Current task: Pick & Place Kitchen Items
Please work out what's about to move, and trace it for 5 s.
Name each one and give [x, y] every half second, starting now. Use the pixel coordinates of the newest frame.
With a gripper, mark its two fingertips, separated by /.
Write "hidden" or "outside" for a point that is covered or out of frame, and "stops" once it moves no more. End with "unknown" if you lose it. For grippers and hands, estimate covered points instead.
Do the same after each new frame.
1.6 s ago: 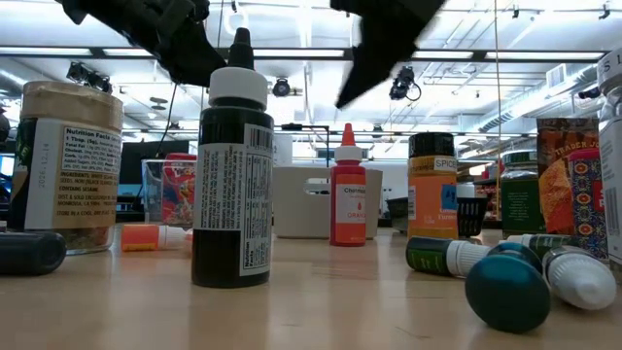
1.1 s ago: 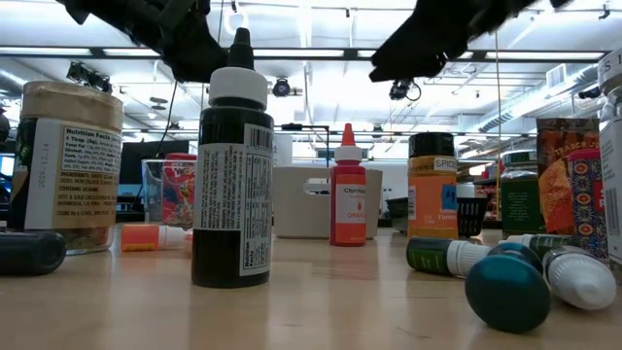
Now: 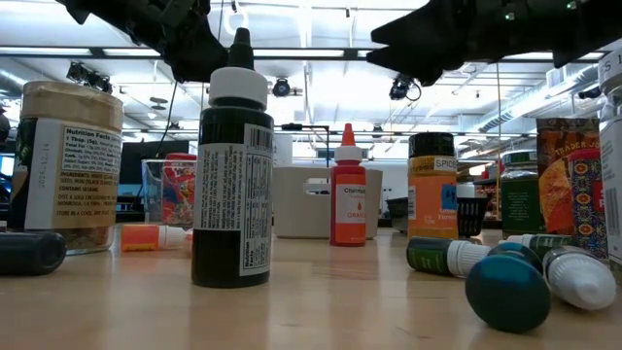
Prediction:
orange-red food coloring bottle: [348, 191] [348, 191] [348, 191] [347, 187] [342, 172] [357, 146] [395, 126] [405, 179] [400, 189] [392, 194] [386, 197]
black plastic basket: [447, 217] [447, 217] [447, 217] [447, 217] [447, 217] [447, 217] [447, 217] [443, 217] [428, 216] [423, 216] [420, 216]
robot's right gripper: [371, 38]/[366, 58] [342, 97]/[338, 113] [346, 125]/[345, 139] [344, 147]/[342, 153] [337, 109]/[335, 113] [338, 79]/[337, 82] [403, 99]/[404, 99] [397, 140]/[399, 141] [398, 150]/[400, 151] [386, 171]/[388, 171] [380, 169]/[385, 170]

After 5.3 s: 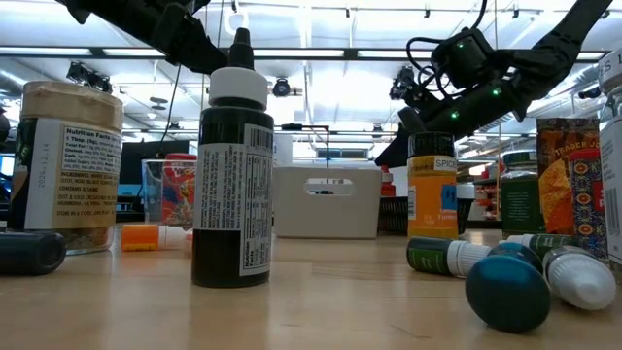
robot's left gripper: [240, 75]/[239, 72] [240, 75]/[239, 72] [240, 75]/[239, 72] [240, 75]/[239, 72] [252, 44]/[255, 36] [254, 7]/outside [126, 50]/[116, 20] outside outside outside outside
robot's right gripper: [375, 165]/[382, 167] [375, 165]/[382, 167] [374, 163]/[380, 165] [365, 122]/[372, 127] [360, 85]/[366, 91] [359, 80]/[364, 84] stops

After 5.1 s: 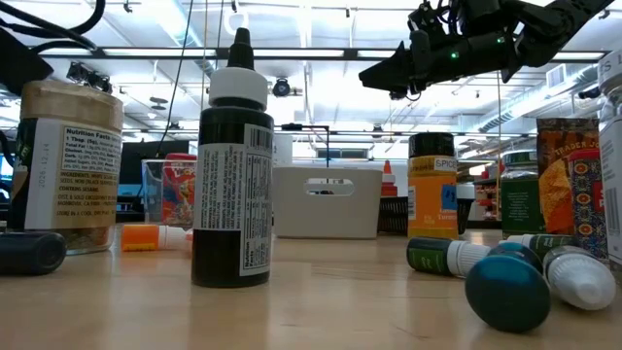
dark blue food coloring bottle: hidden hidden [61, 29] [140, 29] [204, 32] [233, 39] [251, 51] [268, 63] [270, 63] [272, 63] [276, 71]
robot's left gripper: outside outside [4, 32]/outside [132, 31]/[132, 19] [206, 38]/[203, 27] [235, 46]/[226, 35] [264, 60]/[252, 56] [266, 60]/[254, 56] [271, 57]/[259, 54] stops
robot's right gripper: [358, 78]/[361, 84] [358, 78]/[361, 84] [357, 42]/[353, 53] [313, 37]/[310, 52] [257, 31]/[257, 54] [250, 34]/[254, 56] [252, 43]/[256, 65] [258, 57]/[263, 77] [263, 76]/[269, 94] [263, 76]/[266, 87] [267, 85]/[271, 96]

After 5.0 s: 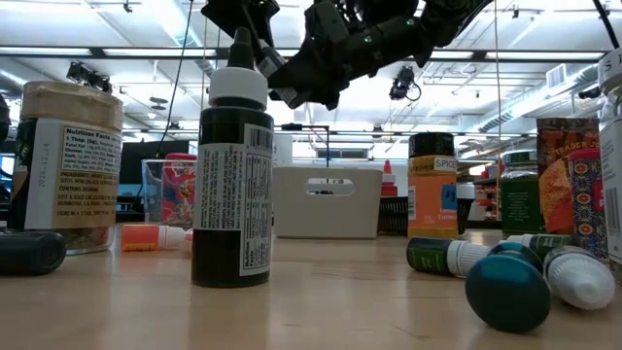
dark blue food coloring bottle: [276, 71] [285, 89] [307, 36] [312, 17] [308, 27] [309, 29] [299, 26] [295, 26] [294, 28] [294, 31] [294, 34]
robot's left gripper: [272, 58]/[258, 55] [263, 41]/[254, 40] outside [267, 23]/[263, 8] [300, 31]/[301, 14] [303, 29]/[303, 9] [305, 27]/[305, 9] [305, 25]/[305, 14] [304, 28]/[305, 17] [304, 28]/[306, 17] [304, 40]/[305, 30]
robot's right gripper: [267, 85]/[271, 96] [278, 104]/[283, 112] [306, 29]/[309, 40] [300, 24]/[303, 37] [287, 40]/[288, 52] [283, 41]/[285, 51] [270, 39]/[274, 48] [270, 36]/[273, 46] [271, 42]/[276, 56] [302, 23]/[307, 40] [313, 30]/[317, 47]

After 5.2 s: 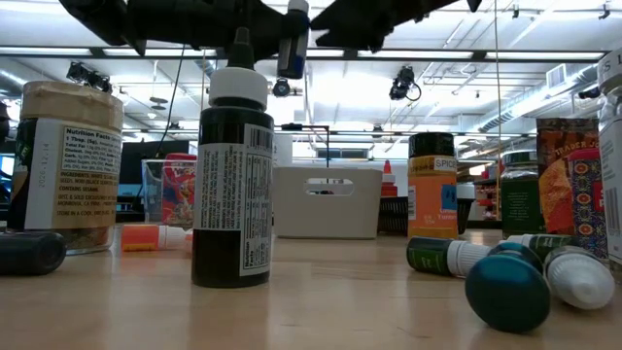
dark blue food coloring bottle: [294, 35] [294, 34] [294, 33] [294, 35] [294, 40] [309, 75] [386, 83] [405, 148] [414, 179] [413, 190] [411, 198]
robot's left gripper: [304, 38]/[305, 27] [303, 36]/[305, 26] [303, 34]/[305, 24] [303, 34]/[305, 23] [303, 40]/[305, 30] [301, 54]/[303, 43] [294, 70]/[300, 64] stops
robot's right gripper: [310, 26]/[315, 42] outside/[303, 5] outside/[290, 15] [287, 2]/[290, 15] [288, 12]/[291, 23] [299, 50]/[304, 59] [370, 68]/[379, 68] [389, 126]/[398, 125] [395, 156]/[404, 155] [398, 170]/[407, 172] [390, 176]/[399, 178]

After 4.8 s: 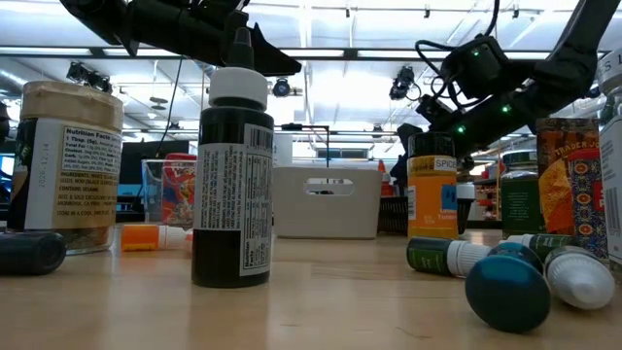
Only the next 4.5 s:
robot's right gripper: [391, 175]/[400, 177] [386, 167]/[394, 169] [385, 167]/[394, 169] [385, 167]/[394, 169] [386, 163]/[396, 165] [375, 144]/[385, 147] [396, 130]/[405, 137] [410, 168]/[418, 173] [400, 173]/[410, 176] [399, 184]/[405, 185]

